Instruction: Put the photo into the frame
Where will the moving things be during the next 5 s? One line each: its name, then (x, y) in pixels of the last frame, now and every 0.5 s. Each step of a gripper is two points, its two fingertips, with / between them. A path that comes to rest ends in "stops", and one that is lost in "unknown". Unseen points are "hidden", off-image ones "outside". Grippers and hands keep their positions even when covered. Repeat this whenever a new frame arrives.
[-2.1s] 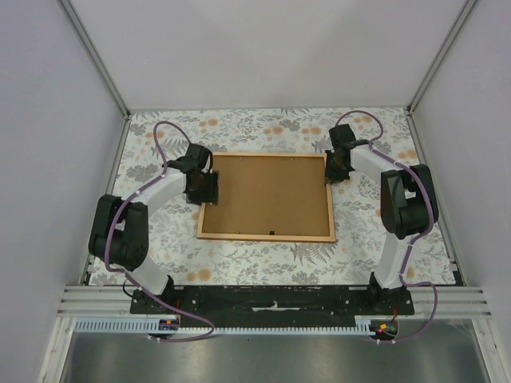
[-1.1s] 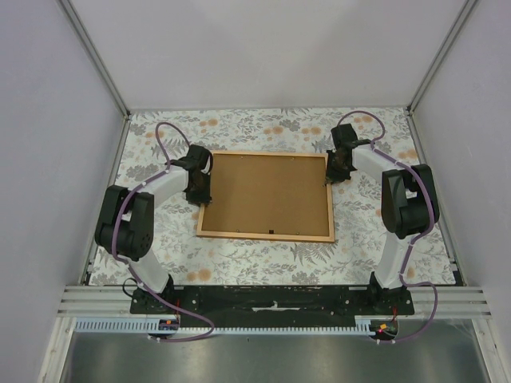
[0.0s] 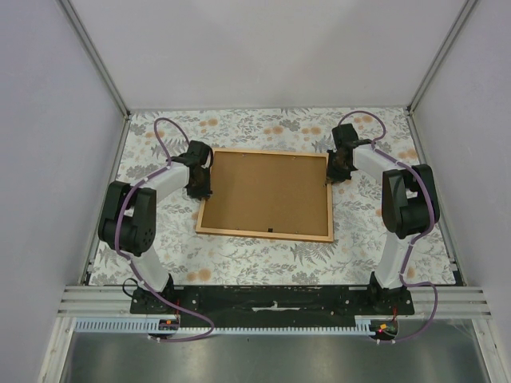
wooden picture frame: (267, 192) (268, 191) (269, 189) (269, 189) (270, 189) (271, 188) (273, 186) (275, 181) (277, 167) (271, 156) (253, 152)
robot's left gripper: (202, 199)/(205, 198) (204, 195)/(208, 195) (195, 188)/(214, 185) (269, 199)/(282, 207) (296, 229)/(311, 251) (295, 228)/(304, 249) (302, 224)/(304, 229) (305, 217)/(306, 221) (319, 172)/(323, 177) (314, 140)/(318, 146) (296, 107)/(302, 112)
robot's right gripper: (330, 182)/(330, 182) (331, 182)/(331, 182) (332, 182)/(332, 182) (333, 181)/(333, 181) (334, 179)/(334, 179) (335, 178)/(335, 178) (338, 175)/(338, 175) (327, 160)/(350, 165) (363, 90)/(392, 102) (378, 104)/(403, 120) (363, 124)/(385, 139)

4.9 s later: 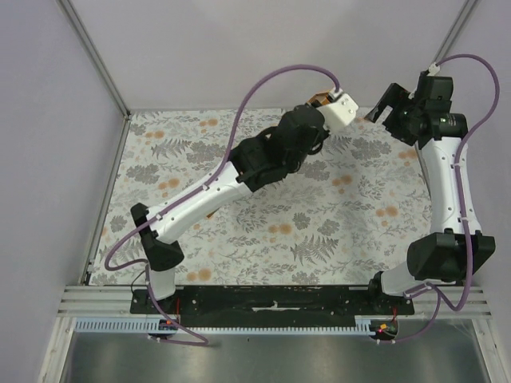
wooden picture frame: (257, 154) (242, 146) (239, 146) (236, 148) (233, 152) (234, 154) (233, 154) (231, 155) (232, 156) (245, 151) (257, 159)
robot's left gripper: (305, 116)/(310, 121) (281, 92)/(288, 96) (275, 90)/(282, 94) (267, 94)/(274, 97) (258, 102)/(266, 106) (257, 108)/(264, 112) (253, 104)/(261, 108) (250, 102)/(258, 105) (252, 109)/(259, 112) (249, 95)/(256, 98) (239, 95)/(246, 95)
robot's right gripper: (368, 117)/(391, 132) (343, 147)/(361, 162) (325, 146)/(342, 159) (288, 132)/(298, 145) (268, 105)/(270, 124) (241, 111)/(241, 131) (239, 118)/(238, 137) (244, 109)/(244, 129) (228, 114)/(229, 133) (239, 128)/(239, 147) (266, 145)/(271, 166)

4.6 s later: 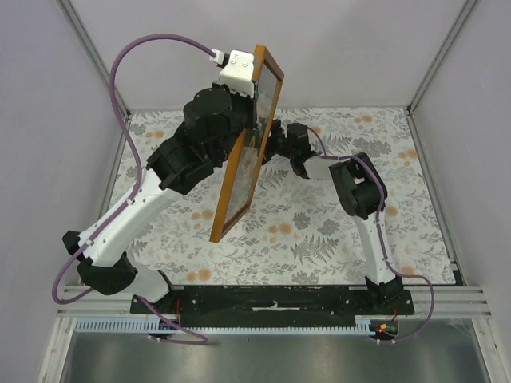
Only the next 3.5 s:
wooden picture frame: (248, 149) (259, 162) (270, 175) (279, 186) (284, 192) (284, 199) (282, 203) (280, 203)
robot's left gripper: (248, 91)/(255, 92) (238, 103)/(245, 103) (226, 131)/(232, 130) (224, 150)/(229, 148) (229, 180)/(241, 177) (217, 165)/(232, 160) (211, 180)/(228, 174) (217, 204)/(234, 199)
robot's right gripper: (243, 131)/(244, 151) (271, 155)/(278, 175) (301, 172)/(312, 190) (316, 172)/(328, 189) (320, 173)/(334, 191) (349, 175)/(364, 194) (336, 184)/(355, 199) (316, 206)/(334, 220)

